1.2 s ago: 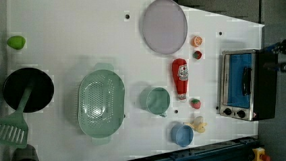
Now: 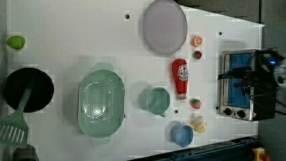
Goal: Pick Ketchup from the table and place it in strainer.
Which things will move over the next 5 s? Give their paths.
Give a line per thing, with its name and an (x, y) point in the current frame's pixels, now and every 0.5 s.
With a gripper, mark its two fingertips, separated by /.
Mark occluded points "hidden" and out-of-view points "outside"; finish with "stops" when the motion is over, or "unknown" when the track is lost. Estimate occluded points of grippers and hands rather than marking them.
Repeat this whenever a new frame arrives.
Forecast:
red ketchup bottle: (180, 77) (180, 77) (180, 77) (180, 77) (187, 77) (210, 75) (208, 76) (159, 92) (121, 103) (107, 104) (100, 102)
black robot gripper: (219, 77)/(233, 85) (202, 79)/(216, 84) (186, 81)/(198, 83) (174, 82)/(185, 83) (180, 82)/(188, 83) (201, 80)/(211, 81) (196, 80)/(206, 82) (147, 95)/(157, 98) (109, 107)/(118, 108) (100, 105)/(109, 106) (118, 95)/(131, 98)

